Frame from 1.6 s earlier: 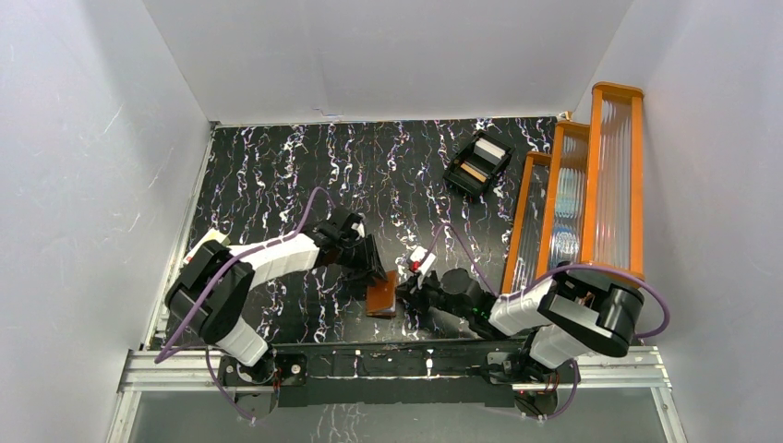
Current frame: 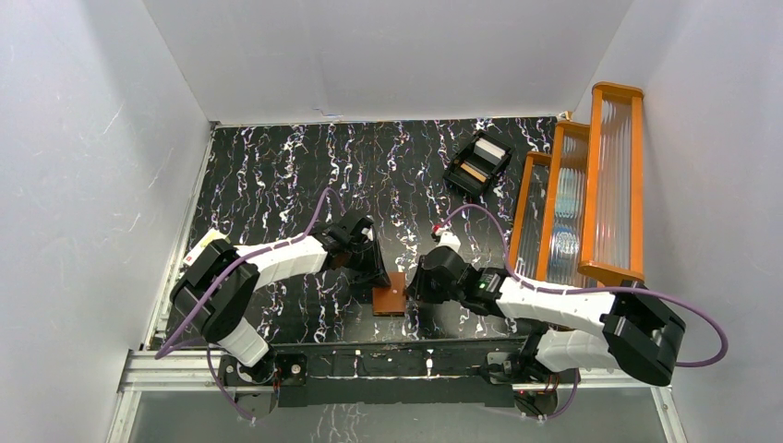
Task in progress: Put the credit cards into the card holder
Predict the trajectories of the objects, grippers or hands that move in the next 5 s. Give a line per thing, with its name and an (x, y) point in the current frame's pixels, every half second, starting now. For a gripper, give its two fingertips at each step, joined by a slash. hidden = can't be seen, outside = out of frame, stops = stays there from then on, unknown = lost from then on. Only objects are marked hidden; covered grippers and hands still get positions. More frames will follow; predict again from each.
robot's left gripper: (385, 285)/(389, 284) (385, 285)/(389, 284) (385, 285)/(390, 284) (372, 288)/(382, 285) (371, 292)/(381, 289) (372, 293)/(380, 291) (373, 293)/(380, 291) (373, 294)/(380, 292) (372, 294)/(380, 292) (372, 294)/(379, 291) (359, 253)/(374, 248)
robot's right gripper: (407, 290)/(415, 291) (408, 286)/(412, 286) (401, 289)/(404, 290) (398, 290)/(401, 291) (395, 290)/(399, 291) (392, 290)/(396, 291) (391, 290)/(394, 290) (391, 290)/(394, 290) (391, 292)/(393, 292) (390, 291)/(393, 291) (383, 271)/(410, 269)

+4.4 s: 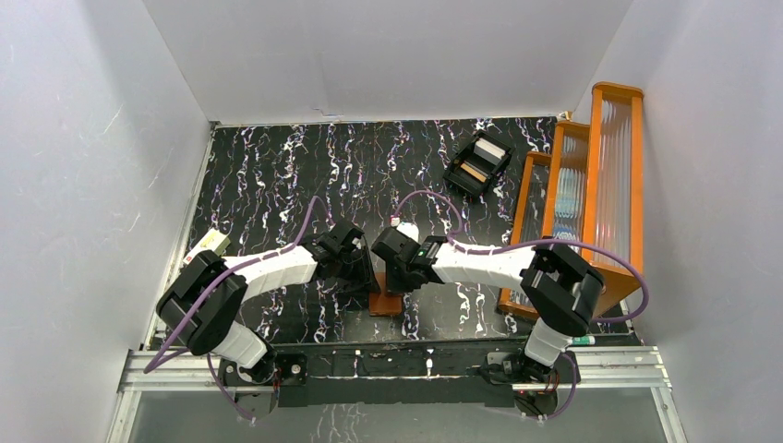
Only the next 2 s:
robot's left gripper: (372, 294)/(380, 291) (366, 270)/(379, 266) (310, 218)/(344, 212) (287, 226)/(320, 224) (291, 235)/(325, 234)
robot's right gripper: (392, 293)/(394, 293) (390, 283)/(403, 283) (400, 229)/(436, 225) (453, 214)/(485, 212) (443, 220)/(477, 218)

